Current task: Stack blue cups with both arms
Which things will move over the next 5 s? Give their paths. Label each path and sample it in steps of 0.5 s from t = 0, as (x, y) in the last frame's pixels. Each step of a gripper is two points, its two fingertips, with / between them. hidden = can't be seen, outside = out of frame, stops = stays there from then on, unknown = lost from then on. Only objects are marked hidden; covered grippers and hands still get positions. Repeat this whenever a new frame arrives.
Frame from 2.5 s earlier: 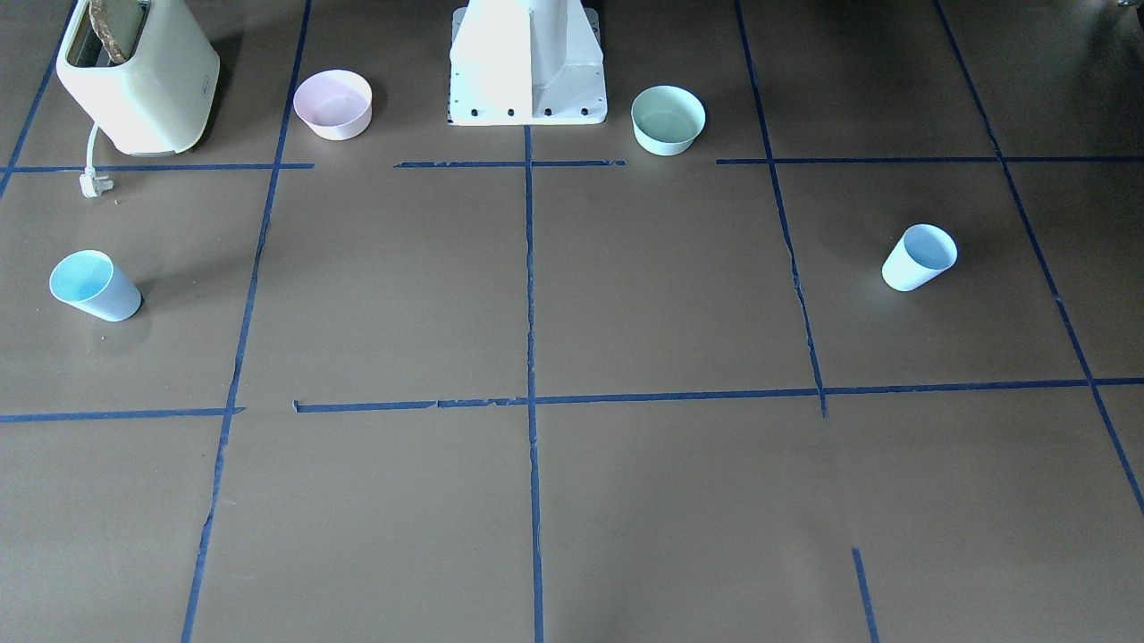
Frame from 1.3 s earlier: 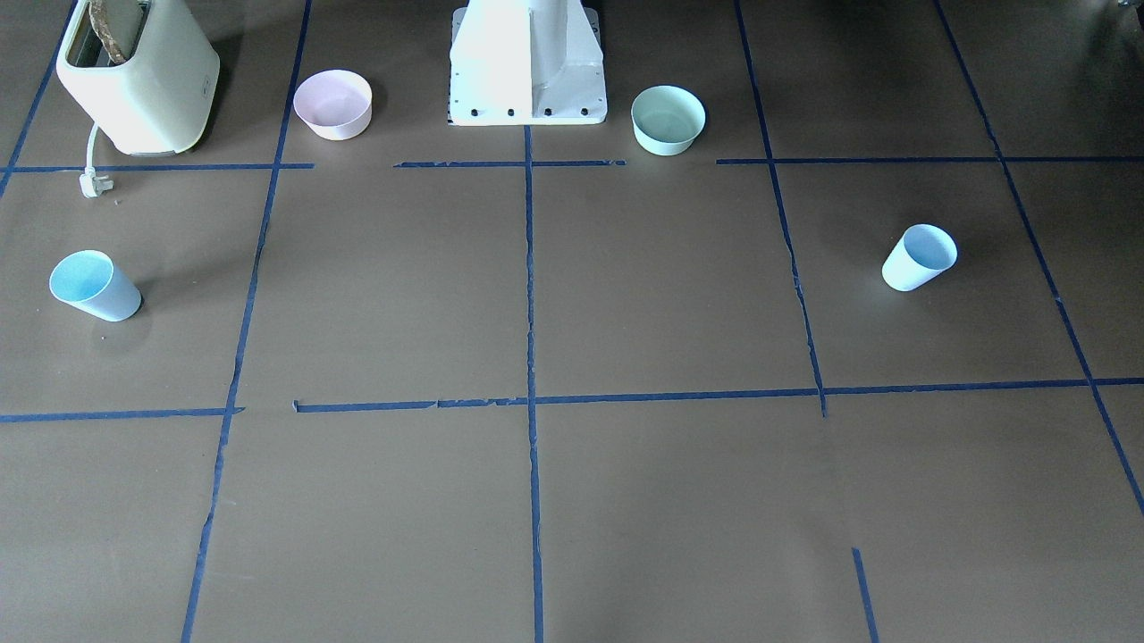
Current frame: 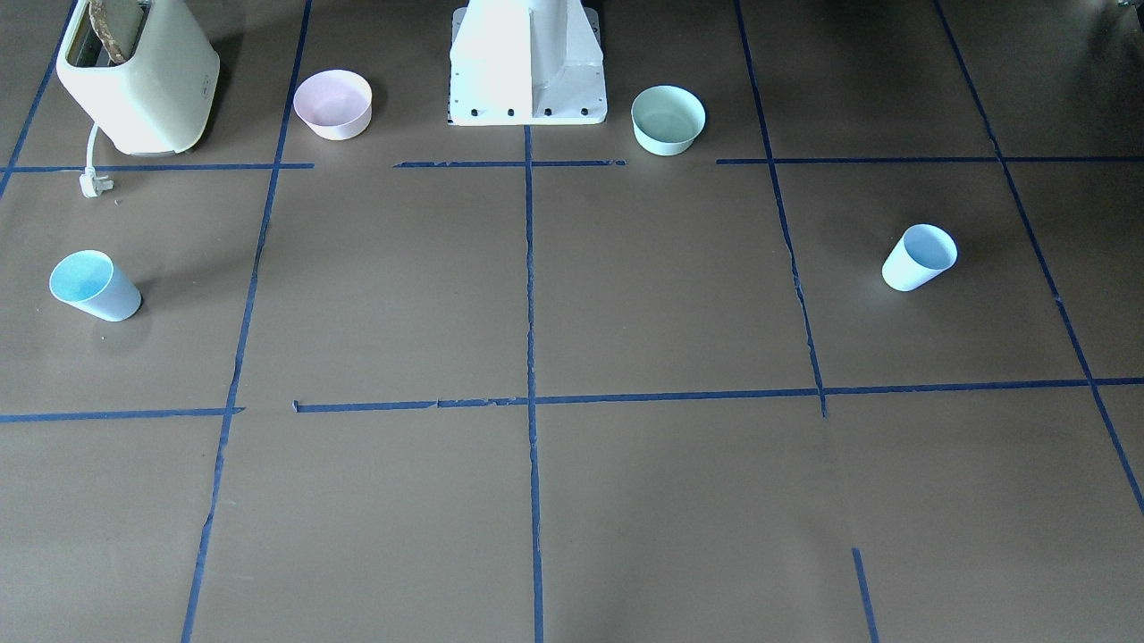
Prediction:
pale blue cup: (919, 257) (919, 257) (919, 257) (918, 258) (913, 261) (909, 264) (883, 266) (672, 270) (627, 265) (585, 259) (543, 254)
robot's left gripper: outside outside/(1139, 250) (1100, 263)/(1040, 254) (1006, 258)/(951, 250) (982, 250)/(930, 242) (962, 256)/(926, 250) (911, 275)/(909, 274) (695, 273)/(693, 272) (572, 254)/(570, 254) (559, 253)/(556, 253) (574, 253)/(539, 252)

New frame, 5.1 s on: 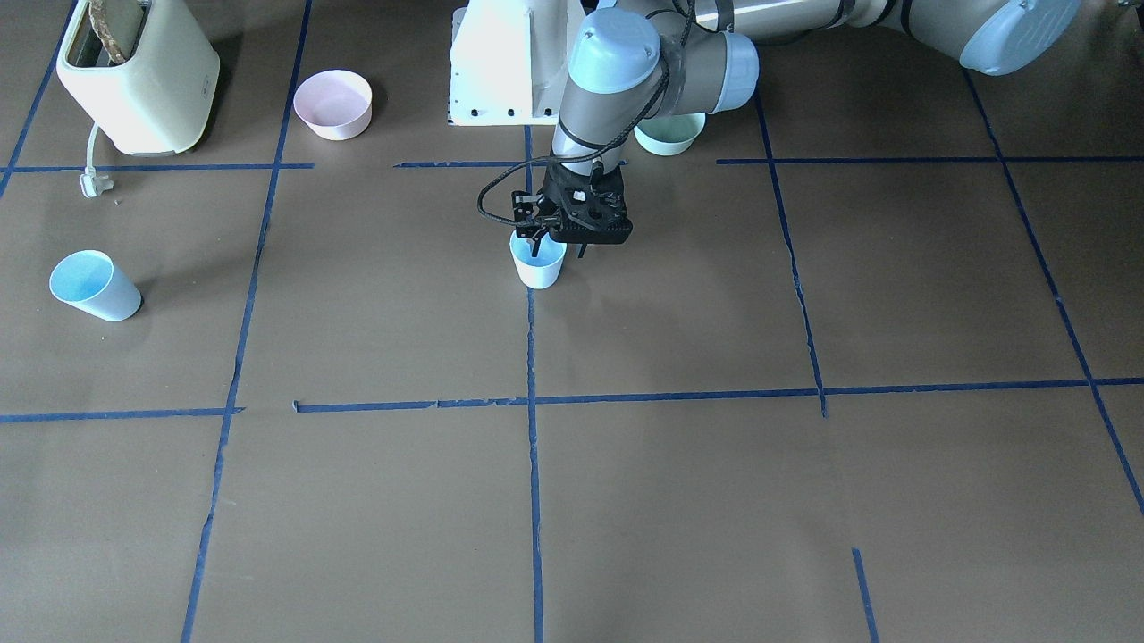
blue cup: (95, 286) (95, 286) (95, 285) (110, 277) (175, 269) (333, 261) (416, 247) (494, 233) (539, 225) (536, 224) (536, 233)
robot's left gripper: (577, 253)/(538, 252) (613, 261)/(547, 259) (617, 262)/(551, 260) (616, 259)/(551, 258) (641, 264)/(574, 262) (766, 268)/(698, 259) (841, 276)/(772, 265) stops
robot's right gripper: outside (67, 285)/(3, 292) (87, 277)/(25, 283) (104, 281)/(73, 283) (123, 277)/(121, 277) (308, 267)/(306, 267) (480, 228)/(478, 228) (518, 223)/(516, 223) stops

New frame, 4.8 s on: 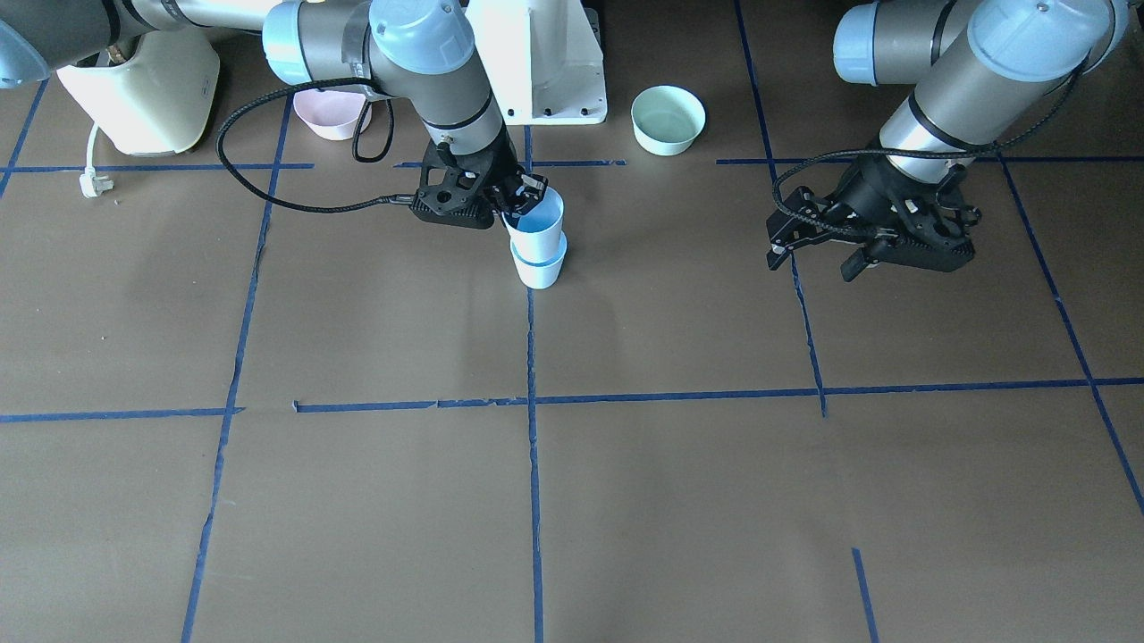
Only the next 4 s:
blue cup: (534, 223) (538, 246) stops
robot's left gripper: (841, 275)/(773, 264) (840, 275)/(772, 264) (913, 285)/(844, 269) (1124, 294)/(1047, 273) outside/(1141, 267) outside outside outside outside
robot's right gripper: (513, 223)/(510, 223) (527, 220)/(494, 216) (414, 236)/(349, 232) (136, 281)/(57, 284) outside outside stops

